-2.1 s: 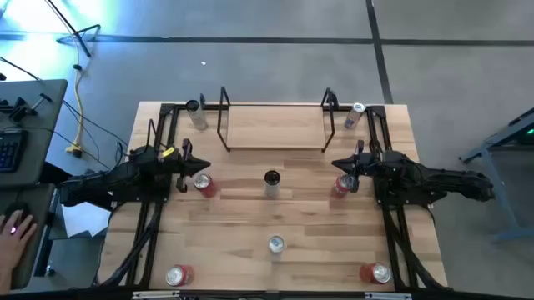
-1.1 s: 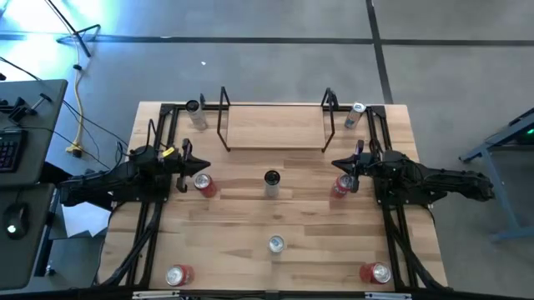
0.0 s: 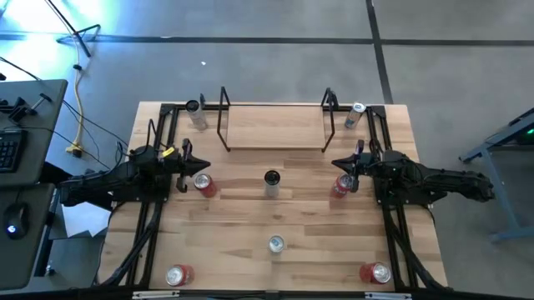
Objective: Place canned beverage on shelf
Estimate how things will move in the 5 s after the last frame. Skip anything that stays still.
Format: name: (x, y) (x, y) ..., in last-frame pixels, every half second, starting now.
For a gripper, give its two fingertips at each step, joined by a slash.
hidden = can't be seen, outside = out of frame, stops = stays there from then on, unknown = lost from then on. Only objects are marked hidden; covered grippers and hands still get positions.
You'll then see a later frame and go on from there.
robot's right gripper: (332, 162)/(332, 162) (337, 152)/(337, 152) (329, 143)/(329, 143) (298, 156)/(299, 155) (272, 182)/(276, 168) (264, 188)/(270, 172) (268, 184)/(275, 169) (269, 183)/(276, 169) (268, 186)/(274, 172) (265, 192)/(269, 179) (277, 197)/(271, 184)

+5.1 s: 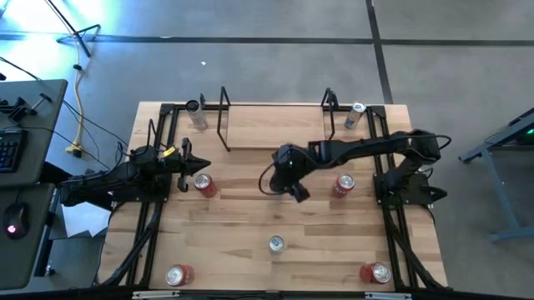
robot's right gripper: (278, 191)/(272, 179) (278, 190)/(271, 177) (270, 182)/(269, 165) (272, 189)/(277, 180) (272, 191)/(272, 190) (304, 168)/(304, 168) (287, 189)/(287, 189) (277, 184)/(277, 184) (310, 169)/(310, 169) (299, 180)/(299, 180) (284, 193)/(290, 186)

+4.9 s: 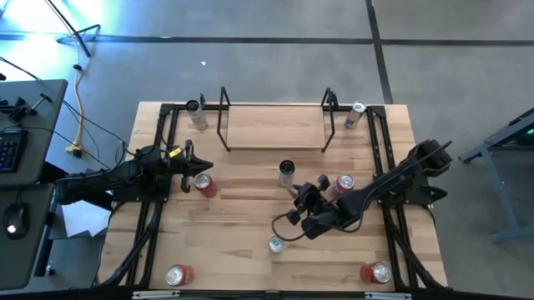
clear can with black lid: (286, 174) (286, 174) (286, 174) (286, 174) (286, 172) (284, 172) hidden hidden (275, 182) stops
robot's right gripper: (287, 190)/(291, 186) (278, 193)/(290, 182) (281, 186)/(294, 176) (281, 173)/(294, 165) (279, 167)/(293, 160) (274, 179)/(281, 167) (271, 191)/(266, 178) (273, 188)/(267, 174) (268, 183)/(264, 166) (276, 184)/(278, 171) (291, 188)/(291, 188)

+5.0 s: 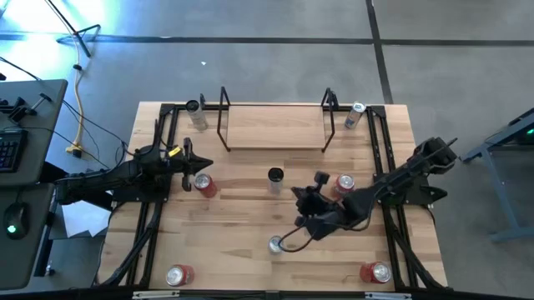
robot's right gripper: (291, 188)/(291, 188) (296, 184)/(296, 184) (283, 187)/(288, 180) (275, 183)/(284, 170) (272, 179)/(282, 168) (270, 186)/(277, 173) (287, 198)/(288, 197) (282, 191)/(292, 179) (273, 183)/(286, 168) (270, 179)/(283, 164) (267, 176)/(277, 164)

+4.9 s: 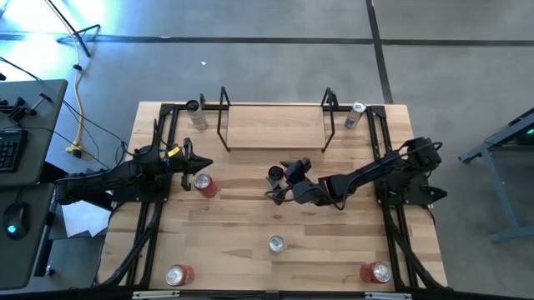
clear can with black lid: (275, 180) (273, 183) (292, 152) (309, 107) (302, 102) (301, 103) (304, 105) (307, 105) (307, 105) hidden (307, 105)
robot's right gripper: (267, 176)/(279, 163) (265, 181)/(271, 170) (288, 148)/(289, 134) (306, 106)/(306, 94) (296, 97)/(296, 87) (296, 100)/(295, 90) (296, 100)/(296, 89) (295, 97)/(296, 86) (301, 93)/(301, 87) (278, 116)/(278, 116) (242, 149)/(242, 149)

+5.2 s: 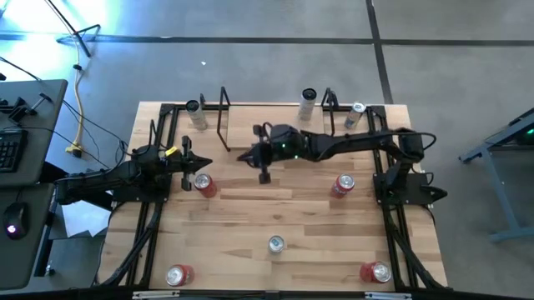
slim can with silver lid and blue label: (355, 116) (355, 116) (355, 116) (355, 116) (355, 116) (355, 116) (355, 116) (355, 116) (355, 115) (356, 108) (360, 88)
robot's right gripper: (237, 158)/(237, 158) (267, 167)/(267, 167) (330, 124)/(332, 123) (353, 99)/(363, 97) (355, 93)/(370, 94) (352, 102)/(367, 104) (353, 102)/(368, 105) (353, 105)/(368, 107) (351, 109)/(365, 111) (356, 106)/(368, 105) (347, 71)/(359, 65)

